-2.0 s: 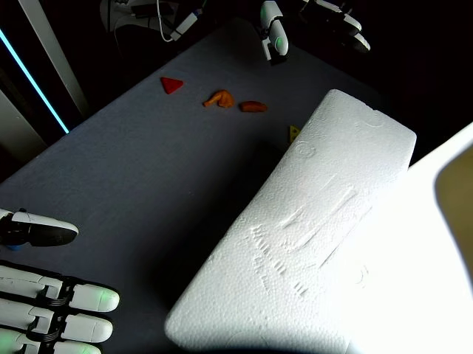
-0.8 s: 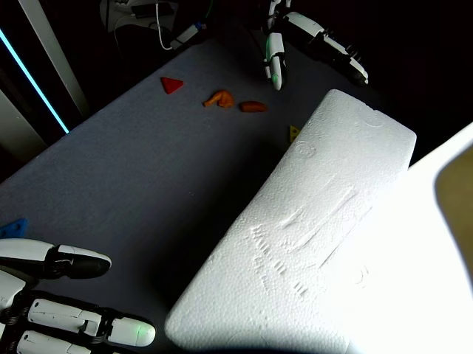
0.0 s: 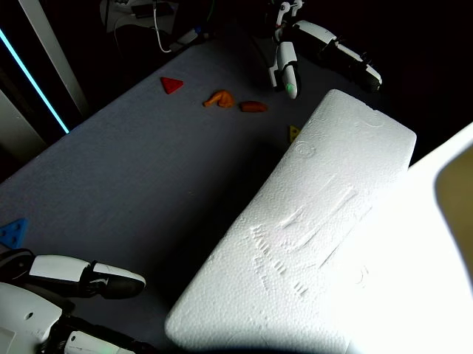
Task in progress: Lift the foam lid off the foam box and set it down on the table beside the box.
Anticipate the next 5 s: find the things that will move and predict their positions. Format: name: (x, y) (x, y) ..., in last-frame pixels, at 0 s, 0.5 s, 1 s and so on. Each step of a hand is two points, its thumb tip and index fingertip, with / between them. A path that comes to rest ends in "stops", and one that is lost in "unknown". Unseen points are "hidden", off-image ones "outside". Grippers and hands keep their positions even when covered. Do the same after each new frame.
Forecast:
white foam lid: (312, 227) (312, 227) (312, 227) (312, 227) (311, 226) (308, 223) (306, 219) stops
left robot hand: (146, 283)/(177, 353) (170, 300)/(194, 353) (174, 310)/(200, 353) (179, 304)/(208, 353) (181, 296)/(215, 353) (179, 283)/(216, 353) (176, 271)/(217, 353) (175, 263)/(217, 353) (176, 283)/(207, 353) (180, 276)/(216, 353) (185, 267)/(225, 353)
right robot hand: (293, 98)/(380, 86) (296, 105)/(383, 96) (293, 117)/(378, 109) (292, 123)/(375, 110) (292, 127)/(372, 111) (290, 120)/(376, 109) (289, 112)/(379, 107) (288, 103)/(381, 105) (293, 105)/(387, 108) (295, 114)/(381, 107) (296, 115)/(377, 104)

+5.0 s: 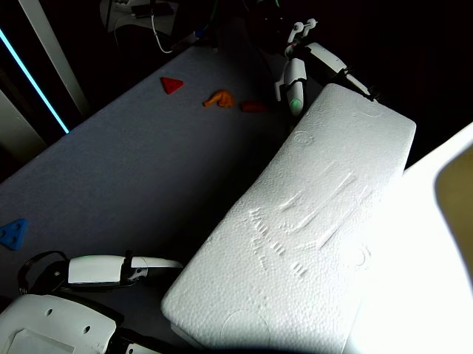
white foam lid: (306, 215) (308, 214) (309, 213) (310, 209) (303, 189) (286, 171) (267, 162) (247, 153) (228, 154) (205, 162) (185, 183)
left robot hand: (185, 267)/(225, 353) (185, 271)/(225, 353) (185, 276)/(225, 353) (182, 276)/(223, 353) (162, 257)/(212, 350) (137, 240)/(203, 333) (108, 228)/(171, 322) (84, 212)/(143, 302) (70, 203)/(126, 282) (56, 196)/(105, 268) (53, 214)/(92, 274)
right robot hand: (296, 115)/(377, 104) (300, 115)/(378, 100) (303, 114)/(379, 97) (305, 109)/(379, 87) (302, 87)/(379, 57) (291, 70)/(368, 36) (278, 58)/(353, 27) (264, 47)/(339, 21) (250, 50)/(322, 27) (231, 59)/(300, 49) (218, 77)/(284, 76)

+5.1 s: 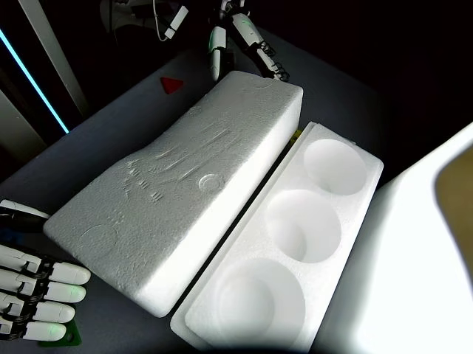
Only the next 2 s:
white foam lid: (181, 188) (195, 201) stops
left robot hand: (53, 219)/(90, 276) (66, 220)/(106, 273) (65, 220)/(107, 277) (73, 202)/(121, 256) (84, 186)/(140, 229)
right robot hand: (216, 80)/(282, 81) (215, 87)/(276, 94) (217, 78)/(286, 95) (228, 60)/(304, 75) (240, 53)/(313, 63)

